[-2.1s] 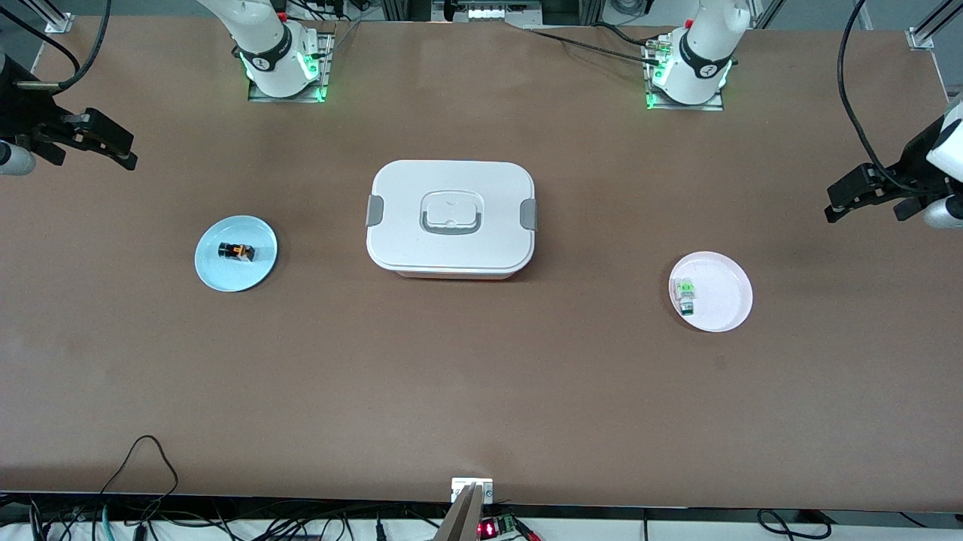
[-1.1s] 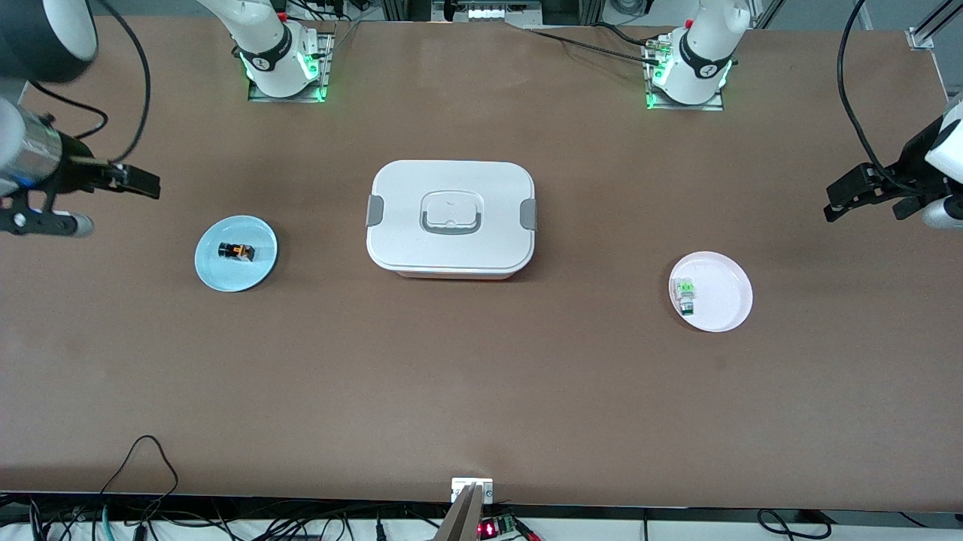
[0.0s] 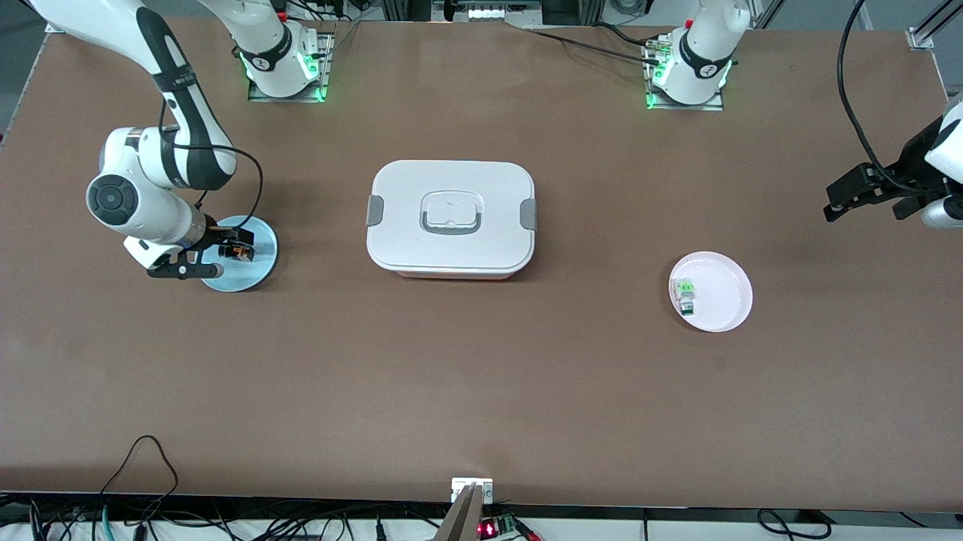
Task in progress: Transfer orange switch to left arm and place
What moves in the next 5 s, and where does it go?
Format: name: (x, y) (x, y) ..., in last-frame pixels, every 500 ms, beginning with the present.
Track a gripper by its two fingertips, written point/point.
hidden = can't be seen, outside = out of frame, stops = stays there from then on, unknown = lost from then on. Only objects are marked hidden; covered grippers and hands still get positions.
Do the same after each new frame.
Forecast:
orange and black switch: (236, 251) (236, 251) (236, 251) (234, 255) (245, 257) (293, 242) (373, 201) (460, 153) (537, 119) (567, 116) (565, 117)
robot's left gripper: (829, 216)/(892, 215) (829, 216)/(892, 214) (829, 216)/(892, 214) (825, 216)/(889, 215) (822, 215)/(885, 215) (821, 212)/(884, 211) (821, 212)/(884, 211) (796, 216)/(851, 217) (723, 208)/(765, 214) (665, 166)/(671, 169) (639, 149)/(636, 134)
robot's right gripper: (206, 244)/(246, 244) (215, 253)/(254, 252) (220, 254)/(252, 254) (218, 260)/(248, 258) (216, 271)/(249, 261) (274, 261)/(302, 236) (373, 220)/(396, 182) (455, 188)/(479, 144) (542, 144)/(571, 98) (559, 148)/(589, 103) (559, 148)/(589, 103)

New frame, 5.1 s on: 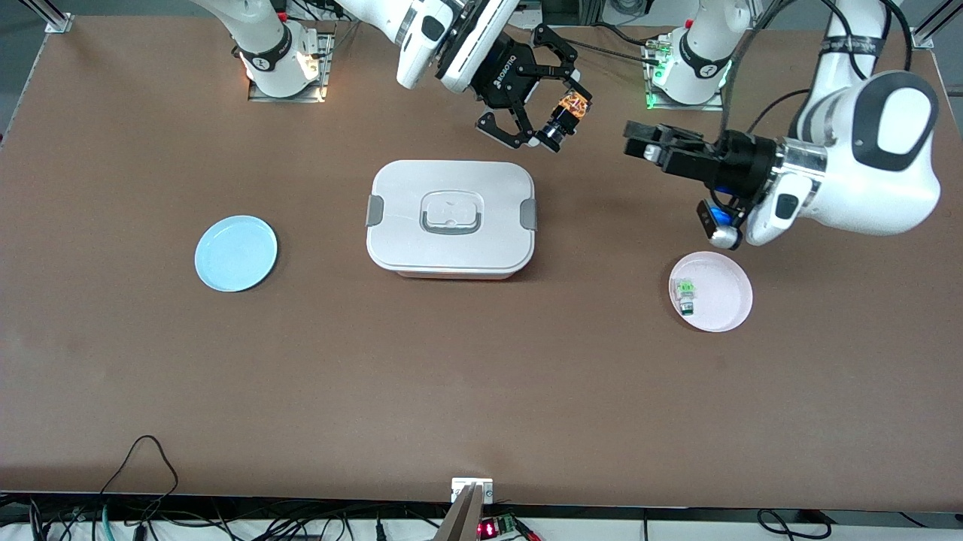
orange and black switch: (564, 117) (564, 117) (564, 117) (577, 132) (623, 179) (681, 229) (717, 270) (721, 290) stops
robot's left gripper: (626, 144)/(625, 129) (573, 120)/(576, 111) (563, 116)/(565, 112) (567, 124)/(570, 119) (624, 183)/(628, 178) (673, 225)/(685, 223) (717, 269)/(732, 268) (714, 291)/(728, 290) (710, 283)/(743, 281) (762, 253)/(811, 251) (826, 178)/(889, 176)
robot's right gripper: (559, 148)/(589, 103) (559, 148)/(589, 102) (559, 147)/(589, 102) (555, 149)/(590, 96) (549, 151)/(589, 92) (450, 227)/(491, 184) (285, 241)/(329, 214) (174, 215)/(227, 209) (127, 181)/(184, 179) (117, 174)/(175, 174) (106, 167)/(166, 168)

